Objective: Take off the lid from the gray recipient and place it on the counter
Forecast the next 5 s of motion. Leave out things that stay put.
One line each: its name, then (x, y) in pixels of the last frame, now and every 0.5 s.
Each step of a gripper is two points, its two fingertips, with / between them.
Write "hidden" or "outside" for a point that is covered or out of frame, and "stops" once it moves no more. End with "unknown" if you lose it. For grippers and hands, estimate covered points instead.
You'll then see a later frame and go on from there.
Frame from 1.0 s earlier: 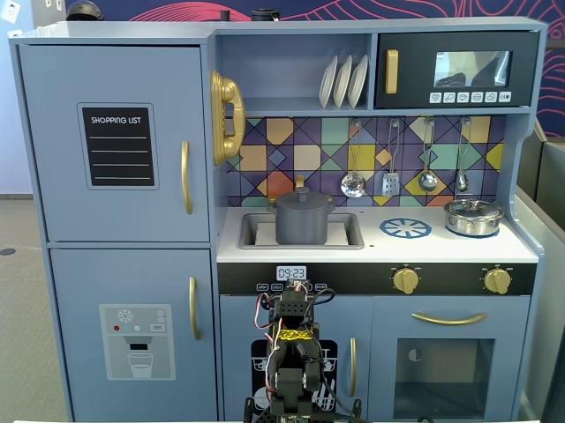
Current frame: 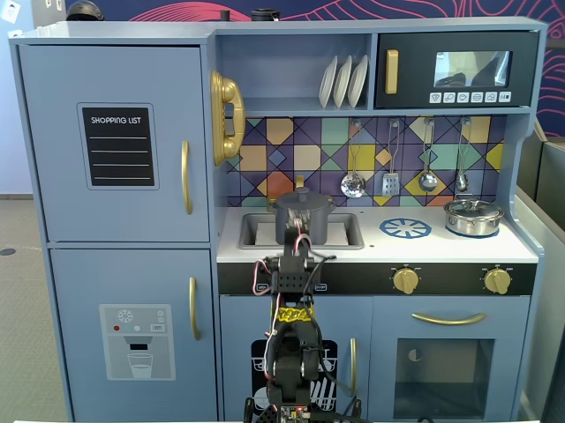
gray pot lid: (302, 199) (302, 199) (302, 199) (302, 197) (303, 194) (304, 190) (345, 197) (383, 215) (395, 235) stops
black robot gripper: (303, 241)/(296, 241) (302, 211)/(289, 211) (305, 195)/(290, 195) (308, 190)/(294, 190) (309, 187)/(296, 187) (309, 183)/(298, 183) (349, 190)/(339, 189) (388, 209)/(378, 207) (402, 231)/(390, 227) (402, 232)/(385, 226) (370, 228)/(357, 224)

